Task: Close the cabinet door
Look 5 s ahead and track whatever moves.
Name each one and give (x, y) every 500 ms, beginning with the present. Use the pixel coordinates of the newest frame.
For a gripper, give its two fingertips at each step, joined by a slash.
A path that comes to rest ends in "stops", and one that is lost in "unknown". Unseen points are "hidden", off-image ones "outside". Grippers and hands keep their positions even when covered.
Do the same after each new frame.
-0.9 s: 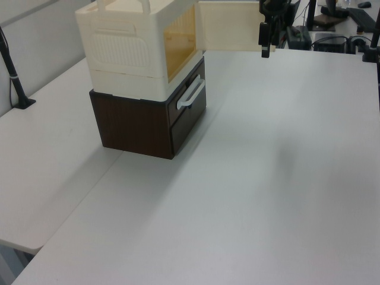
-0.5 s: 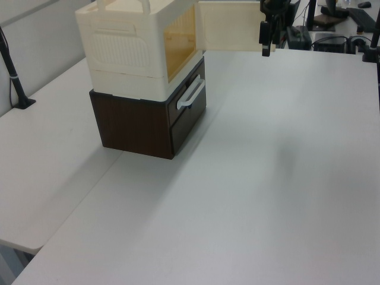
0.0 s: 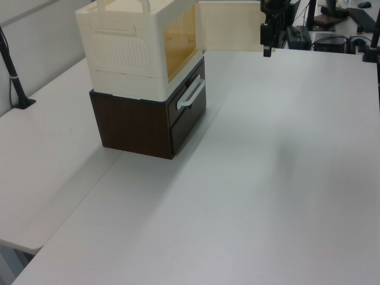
cream cabinet door with orange handle: (237, 26) (237, 26) (237, 26) (237, 26) (237, 26) (234, 30) (214, 37) (188, 43) (182, 41) stops
gripper: (274, 48)/(267, 57) (270, 47)/(270, 47) (271, 6)/(271, 6) outside outside (257, 7)/(256, 7) (228, 15)/(228, 15) (208, 20)/(208, 20) (190, 19)/(190, 19) (189, 20)/(188, 20) (210, 39)/(210, 39)

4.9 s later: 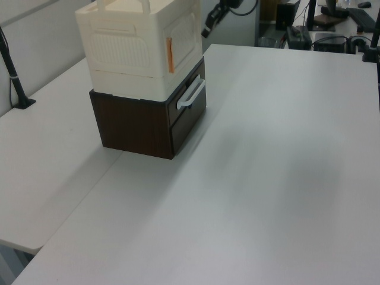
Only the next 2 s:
gripper: (205, 37)/(205, 37) (251, 43)/(250, 43) (276, 48)/(276, 49) (286, 43)/(283, 52) unknown

